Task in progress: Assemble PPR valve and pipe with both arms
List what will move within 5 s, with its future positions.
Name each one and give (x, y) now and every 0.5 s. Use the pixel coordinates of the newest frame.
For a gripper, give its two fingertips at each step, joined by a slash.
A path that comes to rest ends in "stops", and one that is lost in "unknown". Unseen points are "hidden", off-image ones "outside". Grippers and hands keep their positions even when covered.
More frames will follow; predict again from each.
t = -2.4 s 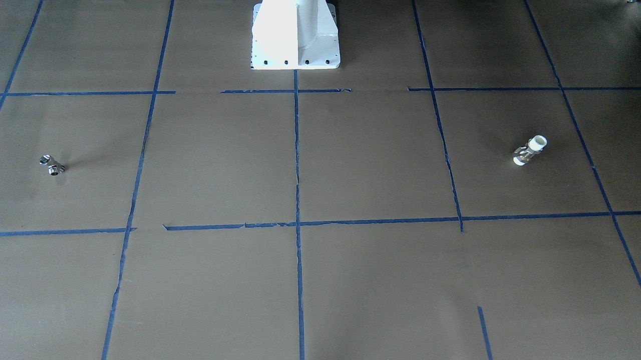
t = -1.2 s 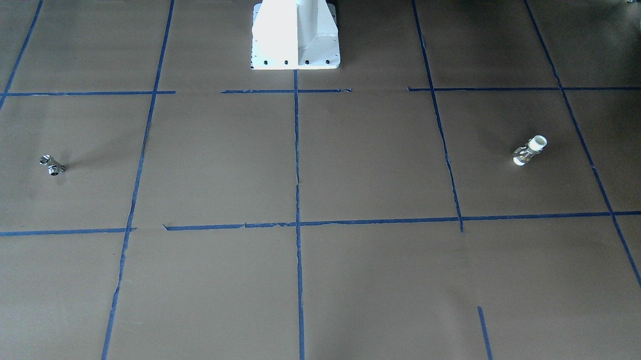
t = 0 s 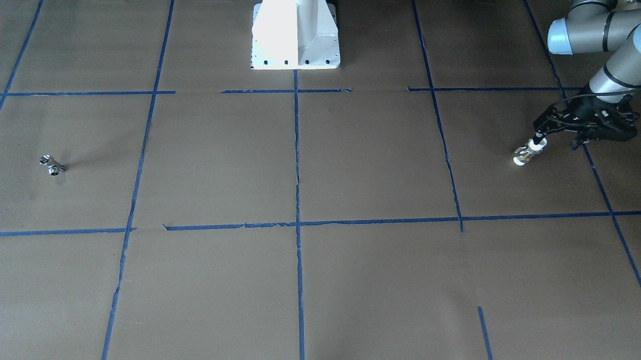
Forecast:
white and metal PPR valve: (530, 150) (530, 150) (519, 149) (503, 147) (465, 145) (369, 140) (316, 145) (298, 154) stops
robot's left gripper: (572, 147)/(536, 142) (560, 146)/(526, 143) (546, 148)/(533, 147) (539, 144)/(526, 143) (480, 141)/(466, 141) (374, 128)/(361, 130) (312, 140)/(300, 144) (308, 148)/(296, 153) (309, 150)/(297, 155) (318, 142)/(285, 153) (347, 130)/(311, 134)

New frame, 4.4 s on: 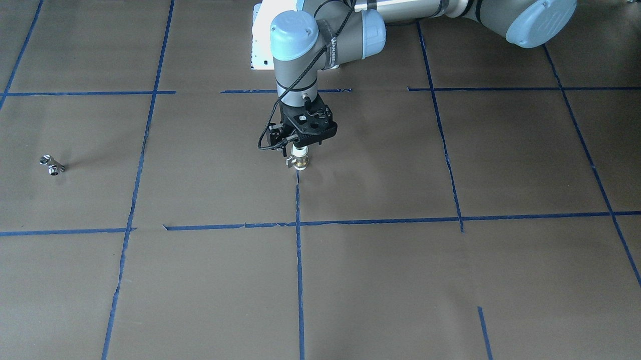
robot's left gripper: (317, 145)/(288, 155) (334, 131)/(298, 137) (409, 137)/(371, 134) (537, 147)/(495, 137) outside/(617, 108) outside stops
robot's right gripper: outside outside outside outside outside outside outside (47, 151)/(8, 156) (68, 156)/(30, 162) (72, 162)/(35, 168) (69, 162)/(34, 167)

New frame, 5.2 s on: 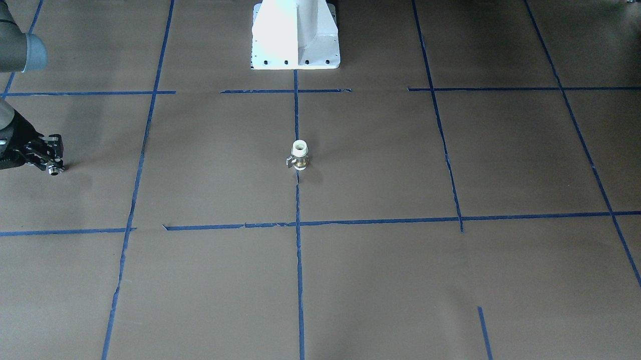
small chrome pipe fitting: (52, 165) (65, 165) (123, 160) (204, 152) (252, 148) (281, 146) (302, 144) (302, 141) stops
robot's right gripper: (62, 165)/(46, 168) (69, 164)/(58, 166) (115, 167)/(103, 169) (213, 153)/(202, 153) (285, 150)/(274, 150) (310, 146)/(299, 148) (308, 144)/(297, 147) (306, 141)/(296, 144) stops

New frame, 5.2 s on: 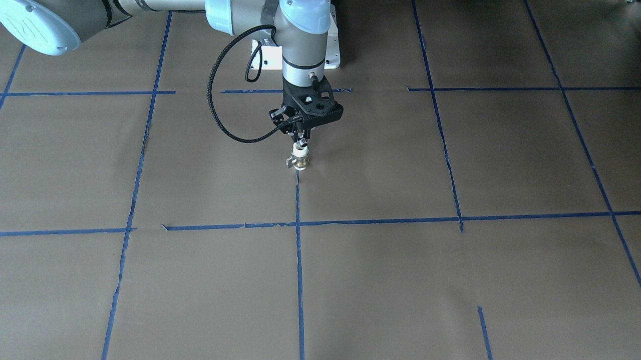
robot's right gripper: (306, 138)/(296, 141) (305, 139)/(295, 142) (305, 140)/(295, 143) (306, 140)/(295, 143) (305, 141)/(295, 144) (305, 141)/(295, 144) (306, 141)/(295, 144) (317, 136)/(284, 145) (304, 146)/(265, 155) (225, 183)/(179, 193) (66, 210)/(12, 230)

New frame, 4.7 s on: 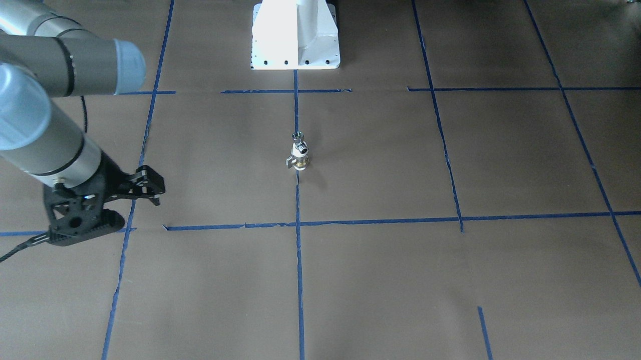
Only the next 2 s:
robot's right gripper: (158, 201)/(109, 215) outside outside outside outside

